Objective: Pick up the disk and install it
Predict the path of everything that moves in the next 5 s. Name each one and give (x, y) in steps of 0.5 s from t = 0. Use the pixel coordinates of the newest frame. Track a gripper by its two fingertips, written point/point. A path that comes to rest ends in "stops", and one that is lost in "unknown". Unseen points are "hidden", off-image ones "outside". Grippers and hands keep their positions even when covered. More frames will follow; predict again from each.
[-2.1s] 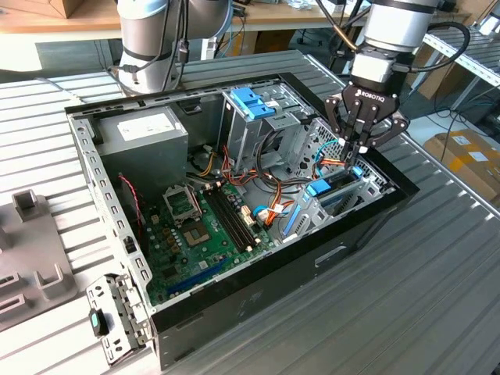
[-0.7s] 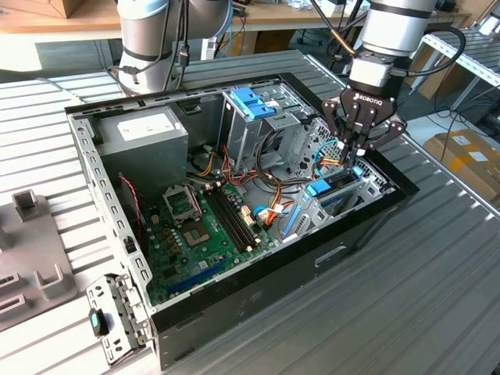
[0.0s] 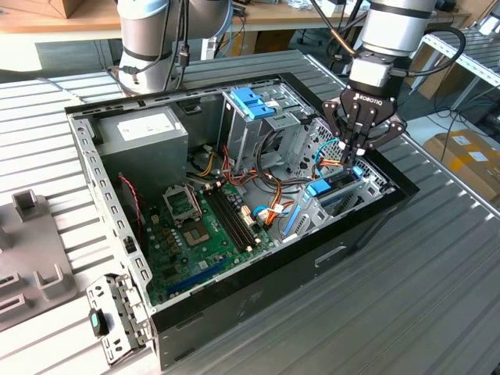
SATA power cable connector: (341, 166) (341, 166) (338, 168) (333, 171) (332, 169) (331, 166) (332, 164) (334, 164) (338, 167) (342, 172) (342, 173)
gripper: (347, 161)/(350, 163) (346, 162)/(350, 163) (340, 164)/(343, 165) (336, 165)/(339, 167) (337, 164)/(340, 165) (338, 161)/(342, 163) (339, 159)/(343, 160) (340, 158)/(344, 160) (346, 165)/(350, 167) (350, 169)/(354, 171) (351, 170)/(355, 172)

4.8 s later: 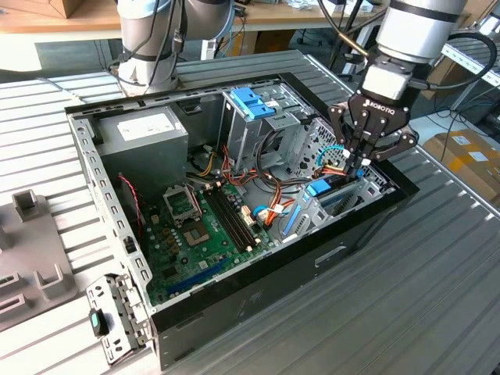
SATA power cable connector: (343, 174) (341, 170) (338, 167) (334, 163) (331, 159) stops
gripper: (351, 170)/(355, 172) (347, 167)/(351, 169) (343, 161)/(346, 163) (340, 156)/(343, 159) stops

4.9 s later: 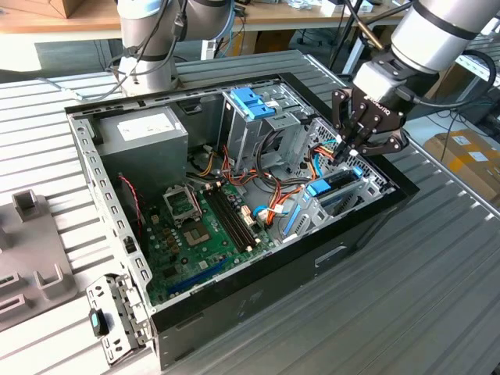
gripper: (340, 155)/(343, 158) (340, 155)/(343, 158) (340, 155)/(343, 158) (340, 155)/(343, 158) (341, 156)/(344, 159) (344, 159)/(346, 162) (346, 162)/(349, 165) stops

